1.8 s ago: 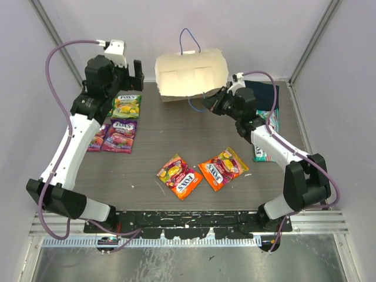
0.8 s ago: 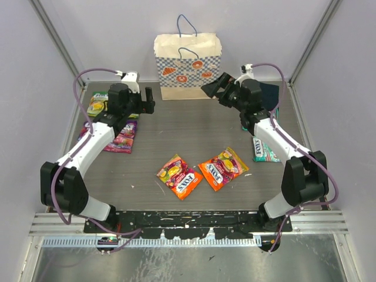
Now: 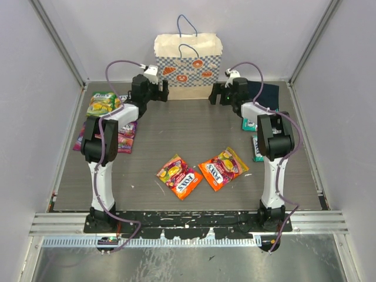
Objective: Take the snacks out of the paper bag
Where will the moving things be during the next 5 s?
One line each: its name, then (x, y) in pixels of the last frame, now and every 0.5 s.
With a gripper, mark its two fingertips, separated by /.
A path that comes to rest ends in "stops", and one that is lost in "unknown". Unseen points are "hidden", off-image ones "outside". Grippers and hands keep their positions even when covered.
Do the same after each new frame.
robot's left gripper: (151, 87)/(168, 91) (157, 85)/(172, 90) (160, 83)/(174, 88) (161, 83)/(175, 88) (160, 88)/(175, 92) (157, 88)/(172, 91) (155, 85)/(171, 88) (135, 94)/(154, 94) (142, 128)/(160, 124) (140, 160)/(159, 157) (144, 175)/(161, 175)
robot's right gripper: (209, 98)/(224, 97) (207, 95)/(221, 91) (204, 91)/(215, 87) (202, 93)/(213, 89) (203, 97)/(214, 93) (205, 93)/(217, 90) (207, 88)/(221, 86) (220, 93)/(236, 98) (199, 127)/(218, 132) (179, 179)/(197, 170) (186, 193)/(200, 184)

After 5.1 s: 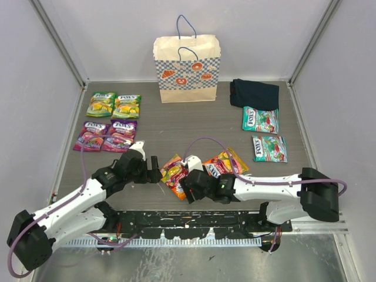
orange Fox's candy packet: (179, 177) (179, 177) (178, 176) (163, 165) (164, 143) (168, 130) (167, 151) (167, 151) (165, 151) (163, 148) (164, 143)
robot's left gripper: (143, 175)/(161, 175) (154, 159)/(173, 163) (155, 161)/(174, 166) (149, 164)/(163, 165) (150, 170)/(165, 170) (143, 151)/(161, 150) (138, 148)/(157, 146) (141, 151)/(157, 151) (145, 155)/(154, 155) (152, 161)/(158, 161) (164, 156)/(170, 155)
robot's right gripper: (186, 193)/(199, 185) (194, 186)/(204, 186) (187, 189)/(191, 190) (174, 172)/(174, 172) (171, 138)/(171, 137) (179, 137)/(179, 137) (173, 135)/(178, 127) (194, 134)/(206, 135) (179, 151)/(185, 154) (177, 146)/(180, 148) (160, 126)/(167, 127)

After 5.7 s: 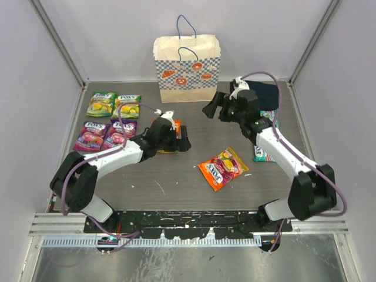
orange Fox's candy packet: (223, 169) (223, 169) (223, 169) (214, 161) (204, 153) (201, 153) (201, 148) (199, 149) (197, 149) (195, 147) (196, 142)
robot's left gripper: (172, 145)/(190, 145) (190, 169)/(202, 172) (202, 167)/(209, 168) (201, 159)/(201, 159) (191, 139)/(192, 139) (193, 137)/(193, 138) (200, 130)/(200, 130) (201, 133)/(201, 133) (203, 133)/(203, 133) (204, 135)/(204, 135) (206, 134)/(206, 135)
robot's right gripper: (205, 110)/(221, 112) (223, 148)/(238, 151) (224, 150)/(237, 153) (225, 151)/(238, 153) (221, 150)/(233, 152) (219, 151)/(232, 153) (217, 155)/(230, 158) (213, 154)/(224, 157) (209, 153)/(210, 154) (203, 155)/(204, 155) (201, 153)/(201, 153)

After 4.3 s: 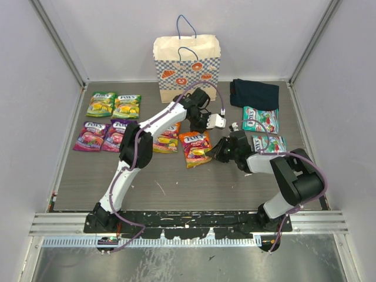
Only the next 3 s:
orange Fox's candy packet: (196, 149) (195, 145) (197, 139) stops
robot's left gripper: (204, 133)/(204, 134) (205, 135)/(205, 135) (209, 129)/(209, 130) (211, 111)/(210, 130) (202, 85)/(211, 103) (114, 115)/(134, 114) (100, 118)/(122, 114)
robot's right gripper: (207, 154)/(207, 154) (201, 154)/(201, 155) (202, 148)/(203, 148) (200, 142)/(210, 149) (208, 130)/(223, 135) (226, 122)/(245, 128) (233, 123)/(253, 130)

